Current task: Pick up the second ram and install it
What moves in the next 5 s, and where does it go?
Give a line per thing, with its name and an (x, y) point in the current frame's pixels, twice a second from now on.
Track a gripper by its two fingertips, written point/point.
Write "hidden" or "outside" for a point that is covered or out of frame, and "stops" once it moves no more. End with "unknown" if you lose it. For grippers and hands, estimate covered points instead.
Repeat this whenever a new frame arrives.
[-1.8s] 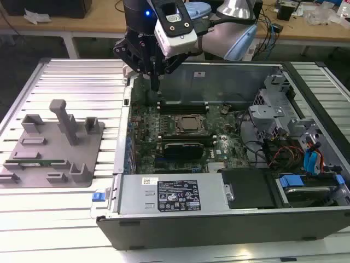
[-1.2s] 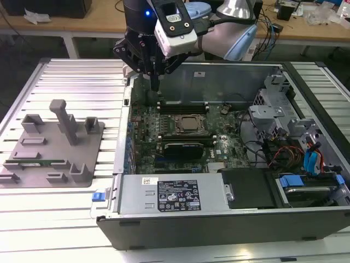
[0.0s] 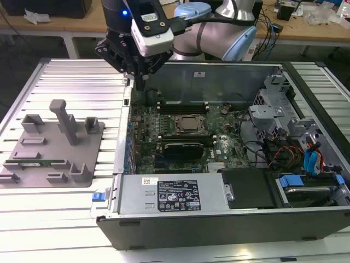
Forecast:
gripper: (138, 99)/(138, 99) (127, 100)/(127, 100) (120, 100)/(120, 100) (113, 100)/(113, 100) (107, 100)/(107, 100) (100, 101)/(100, 101) (95, 101)/(95, 101) (91, 101)/(91, 101) (88, 101)/(88, 101) (78, 102)/(78, 102) (71, 102)/(71, 102)

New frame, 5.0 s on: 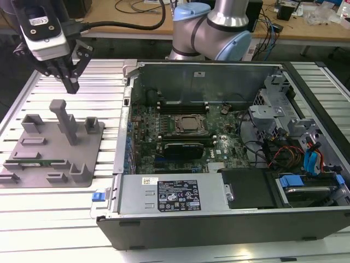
gripper: (71, 102)/(71, 102) (59, 104)/(59, 104) (52, 106)/(52, 106) (48, 108)/(48, 108) (44, 111)/(44, 111) (40, 114)/(40, 114) (36, 117)/(36, 117) (32, 120)/(32, 120) (31, 125)/(31, 125) (30, 129)/(30, 129) (28, 131)/(28, 131)

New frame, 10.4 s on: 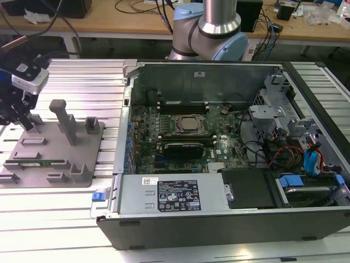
gripper: (24, 138)/(24, 138) (23, 139)/(23, 139) (23, 139)/(23, 139) (23, 141)/(23, 141) (23, 141)/(23, 141) (23, 144)/(23, 144) (22, 147)/(22, 147) (22, 150)/(22, 150) (22, 153)/(22, 153) (22, 157)/(22, 157) (23, 160)/(23, 160)

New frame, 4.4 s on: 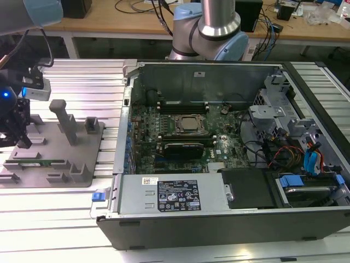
gripper: (22, 156)/(22, 156) (23, 159)/(23, 159) (23, 161)/(23, 161) (23, 163)/(23, 163) (22, 165)/(22, 165) (23, 167)/(23, 167) (23, 168)/(23, 168) (23, 168)/(23, 168) (25, 166)/(21, 173) (25, 168)/(22, 175) (26, 169)/(24, 175)

